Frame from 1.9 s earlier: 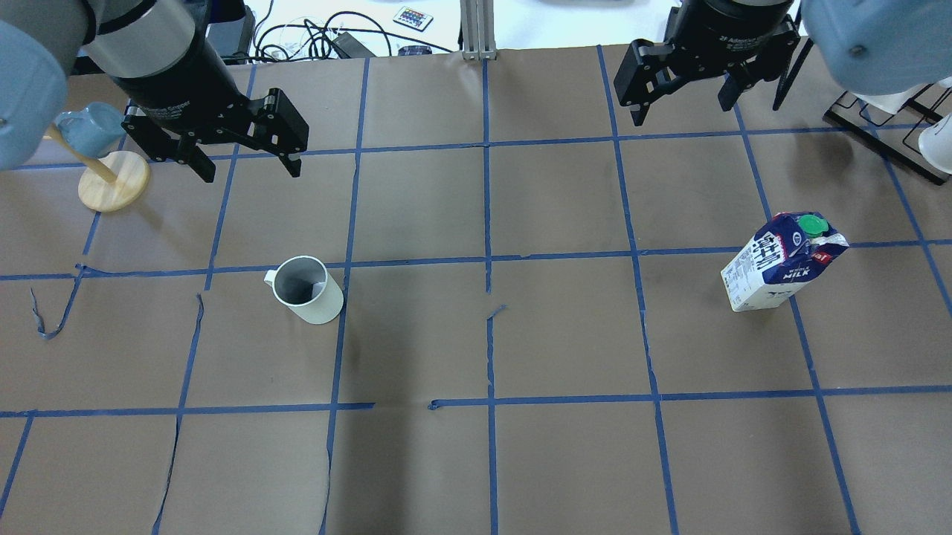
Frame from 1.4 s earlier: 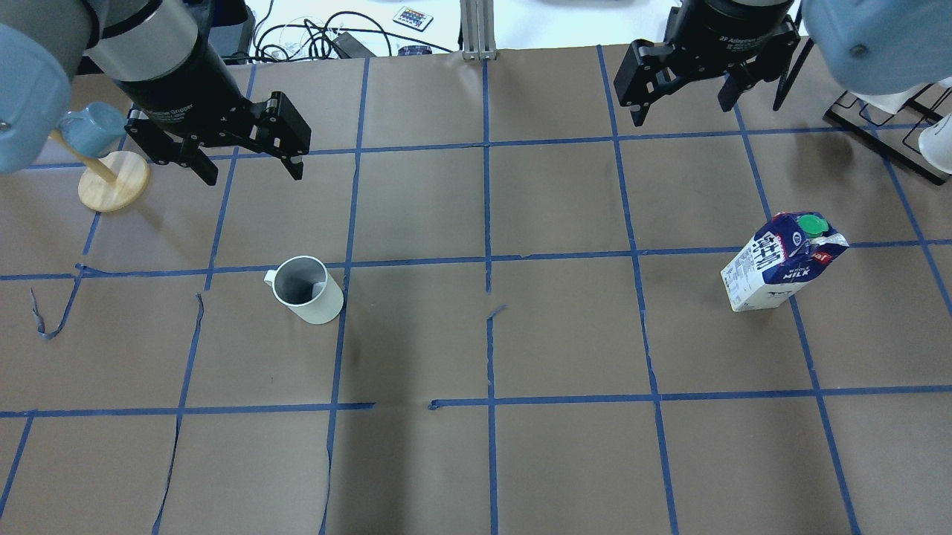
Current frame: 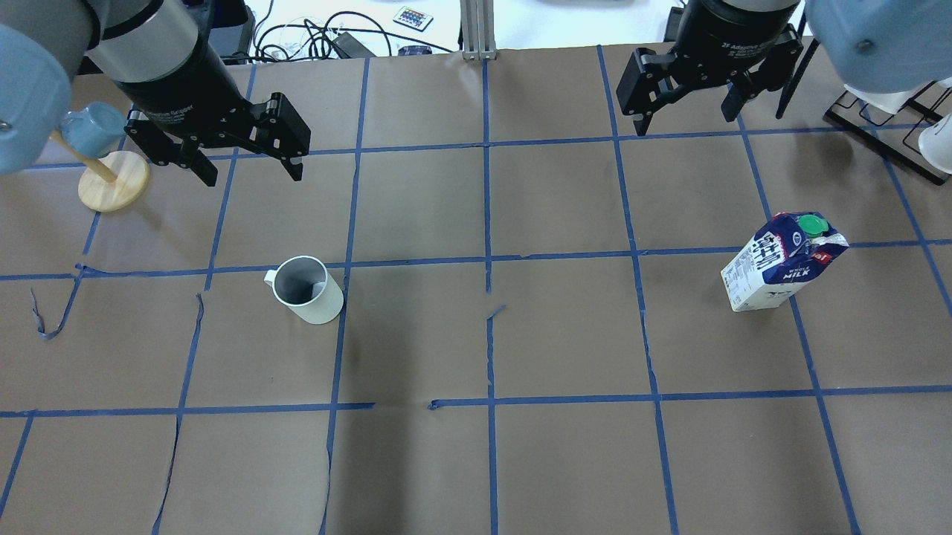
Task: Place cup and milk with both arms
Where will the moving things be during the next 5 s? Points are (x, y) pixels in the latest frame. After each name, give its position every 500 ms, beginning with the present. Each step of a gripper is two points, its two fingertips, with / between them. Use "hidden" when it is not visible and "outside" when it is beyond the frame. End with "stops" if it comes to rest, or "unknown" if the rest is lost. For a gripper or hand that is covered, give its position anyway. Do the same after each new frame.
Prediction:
robot's left gripper: (217, 180)/(296, 174) (217, 179)/(296, 173) (217, 179)/(296, 173) (217, 179)/(295, 173) (216, 179)/(295, 173) (220, 185)/(298, 179) (250, 227)/(320, 222) (284, 264)/(344, 260) (297, 280)/(354, 277) (311, 285)/(352, 283) (331, 282)/(333, 282)
robot's right gripper: (642, 128)/(722, 115) (641, 129)/(722, 117) (641, 129)/(722, 118) (642, 129)/(722, 118) (641, 130)/(722, 118) (649, 129)/(729, 116) (746, 151)/(817, 138) (781, 190)/(844, 177) (773, 218)/(834, 206) (774, 229)/(834, 218) (776, 233)/(828, 224)

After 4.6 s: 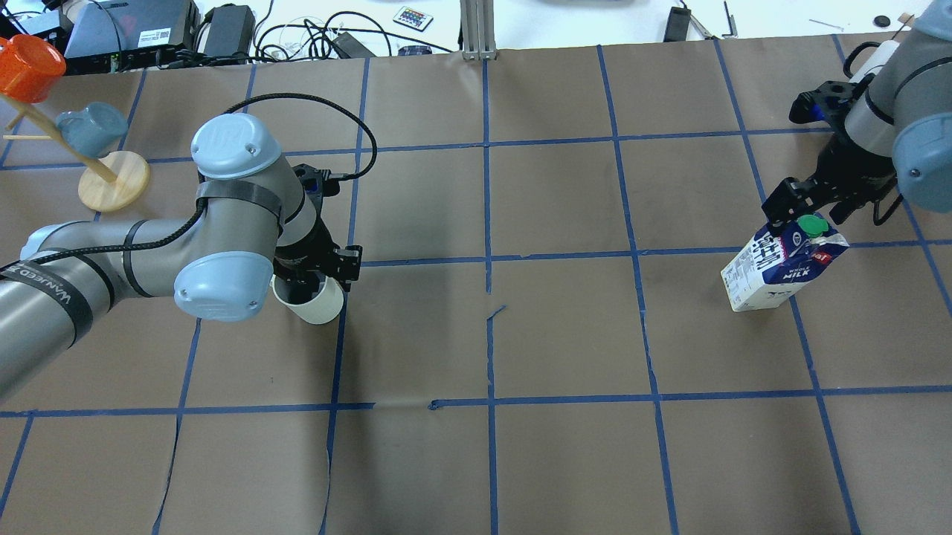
white mug: (306, 290) (309, 283) (323, 279) (421, 322) (479, 366) stops
blue and white milk carton with green cap: (782, 262) (782, 262) (783, 261) (785, 259) (789, 248) (776, 220) (653, 240) (594, 305) (558, 334) (545, 344) (545, 348)
robot's left gripper: (314, 285)/(349, 284) (330, 281)/(333, 281) (344, 269)/(346, 269) (444, 310)/(446, 310) (504, 361)/(507, 360) (492, 358)/(524, 356) (420, 300)/(488, 295) (322, 259)/(395, 261) (243, 206)/(318, 208) (222, 176)/(299, 177) (221, 178)/(299, 173)
robot's right gripper: (774, 229)/(833, 218) (776, 234)/(827, 225) (780, 234)/(819, 227) (785, 230)/(814, 225) (792, 223)/(811, 219) (775, 188)/(795, 187) (648, 202)/(667, 202) (586, 269)/(606, 270) (549, 305)/(568, 305) (533, 313)/(552, 312) (534, 326)/(552, 325)

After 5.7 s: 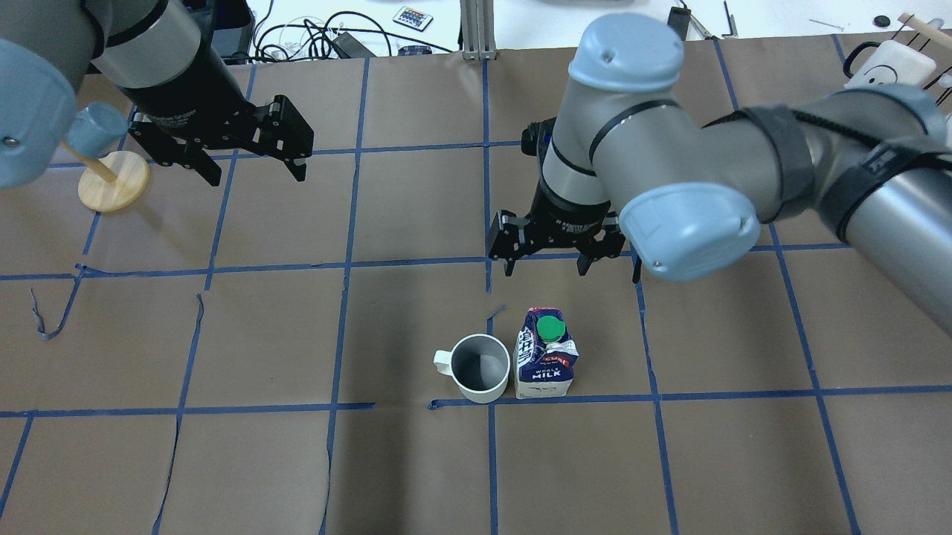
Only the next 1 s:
robot's right gripper: (513, 271)/(576, 271) (545, 159)/(620, 152) (601, 128)/(675, 116)

